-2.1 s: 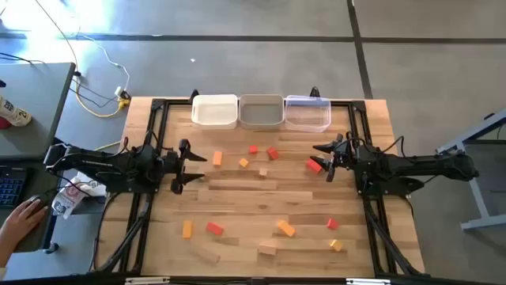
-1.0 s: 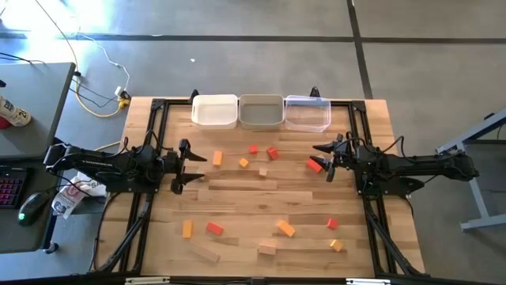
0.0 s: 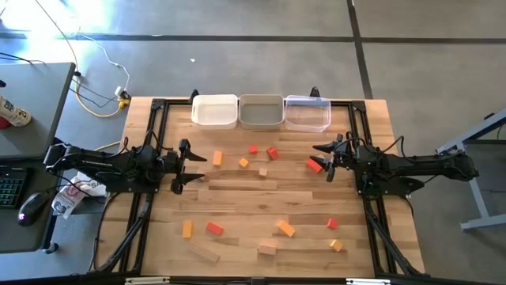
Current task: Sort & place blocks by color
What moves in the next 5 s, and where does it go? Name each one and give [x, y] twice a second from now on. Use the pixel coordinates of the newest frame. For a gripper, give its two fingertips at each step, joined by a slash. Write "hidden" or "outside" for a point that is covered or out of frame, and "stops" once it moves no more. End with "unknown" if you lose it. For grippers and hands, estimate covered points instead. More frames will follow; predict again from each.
robot's left gripper: [207, 162]/[205, 175] [207, 162]/[205, 175] [207, 162]/[205, 175] [207, 162]/[205, 175] [207, 162]/[205, 175] [207, 162]/[205, 175] [207, 162]/[205, 175] [207, 160]/[205, 173] [204, 141]/[207, 153] [199, 147]/[206, 153] [195, 161]/[204, 167]

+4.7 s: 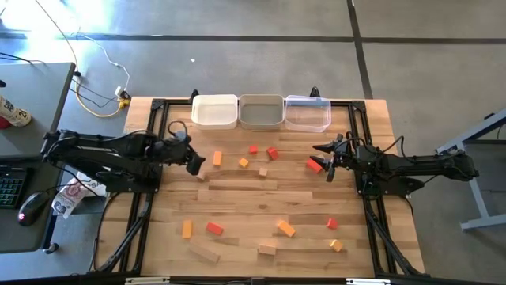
small natural wood cube: [202, 177] hidden hidden hidden hidden hidden hidden [219, 123] hidden hidden hidden
robot's left gripper: [197, 154]/[205, 160] [195, 164]/[205, 170] [195, 170]/[205, 175] [195, 172]/[204, 178] [198, 173]/[202, 176] [207, 168]/[211, 171] [216, 146]/[219, 149] [216, 121]/[220, 124] [209, 108]/[213, 110] [208, 114]/[212, 116] [210, 115]/[216, 119]

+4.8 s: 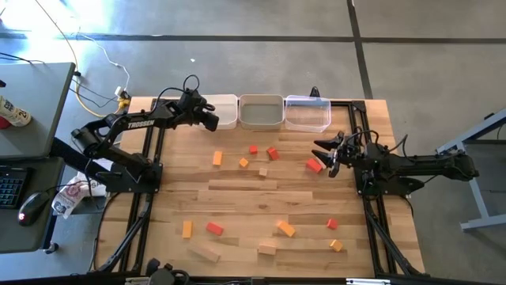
red rectangular block: [314, 165] [314, 165] [314, 165] [314, 165] [314, 165] [314, 165] [313, 165] [308, 158] [298, 131] [304, 110] [310, 105]
robot's left gripper: [208, 114]/[213, 117] [212, 112]/[218, 116] [212, 119]/[217, 124] [215, 132]/[219, 137] [219, 140]/[222, 147] stops
robot's right gripper: [312, 150]/[314, 143] [311, 151]/[314, 144] [313, 155]/[318, 148] [309, 162]/[314, 157] [308, 166]/[315, 161] [309, 168]/[315, 162] [311, 171]/[314, 168] [303, 163]/[306, 161] [293, 134]/[297, 131] [301, 113]/[305, 110] [308, 108]/[312, 106]

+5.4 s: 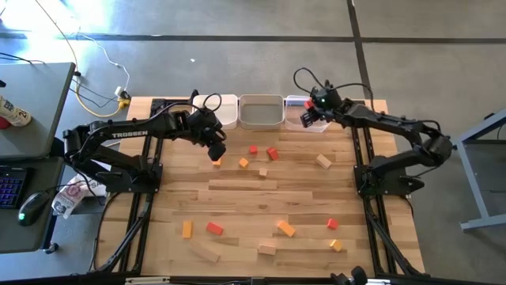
red rectangular block: [309, 105] [305, 109] [302, 111] [302, 112] hidden hidden hidden hidden [301, 114] stops
orange rectangular block: [217, 158] hidden hidden hidden hidden hidden hidden hidden [235, 149] [244, 128] [244, 111]
robot's left gripper: [220, 140]/[224, 146] [216, 146]/[221, 152] [210, 153]/[216, 158] [209, 152]/[216, 156] [213, 155]/[220, 159] [215, 159]/[222, 163] [215, 159]/[222, 163] [218, 160]/[221, 163] [231, 151]/[234, 154] [240, 130]/[243, 134] [241, 105]/[244, 109]
robot's right gripper: [308, 111]/[312, 109] [304, 116]/[308, 114] [302, 117]/[307, 114] [301, 116]/[309, 112] [298, 110]/[306, 106] [291, 116]/[299, 111] [292, 119]/[299, 114] [289, 129]/[295, 122] [289, 137]/[296, 129] [286, 144]/[293, 137] [289, 150]/[296, 144]

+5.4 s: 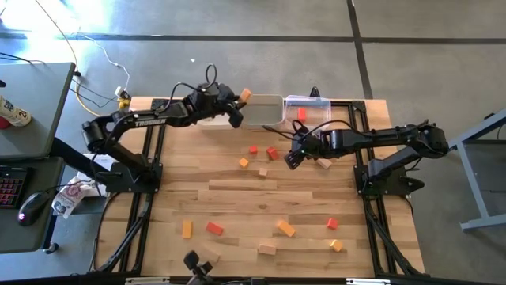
orange rectangular block: [245, 97] [250, 103] [254, 110] [259, 117] stops
robot's left gripper: [242, 99]/[245, 103] [250, 107]/[253, 111] [252, 107]/[256, 112] [251, 108]/[256, 115] [250, 119]/[254, 127] [246, 139]/[248, 149] [246, 147]/[247, 158] stops
robot's right gripper: [291, 152]/[299, 146] [292, 154]/[300, 148] [300, 161]/[308, 155] [314, 168]/[322, 161] [324, 168]/[332, 162] [323, 164]/[331, 158] [322, 163]/[329, 156] [323, 167]/[330, 161] [321, 169]/[324, 166] [300, 174]/[303, 171] [284, 174]/[286, 169]

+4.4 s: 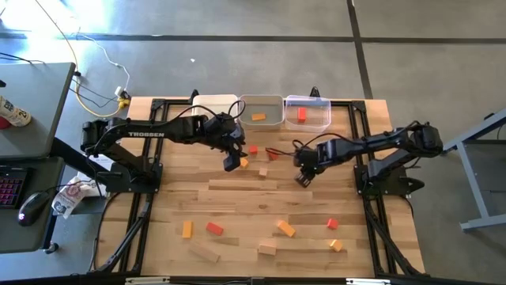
natural wood rectangular block: hidden hidden [272, 165] [266, 164] [260, 162] [256, 157] [253, 152] [247, 142] [231, 114] hidden hidden
robot's left gripper: [245, 145]/[247, 155] [245, 146]/[247, 157] [251, 153]/[250, 165] [256, 159]/[254, 171] [260, 158]/[259, 170] [261, 158]/[261, 167] [259, 159]/[259, 165] [243, 137]/[245, 142] [225, 110]/[228, 114] [220, 109]/[224, 113] [219, 109]/[224, 113]
robot's right gripper: [304, 173]/[308, 169] [287, 175]/[289, 171] [277, 172]/[279, 167] [271, 172]/[272, 167] [266, 170]/[267, 164] [264, 169]/[265, 163] [265, 169]/[266, 160] [266, 159]/[270, 148] [268, 152]/[273, 142] [270, 153]/[275, 144] [270, 153]/[276, 145]

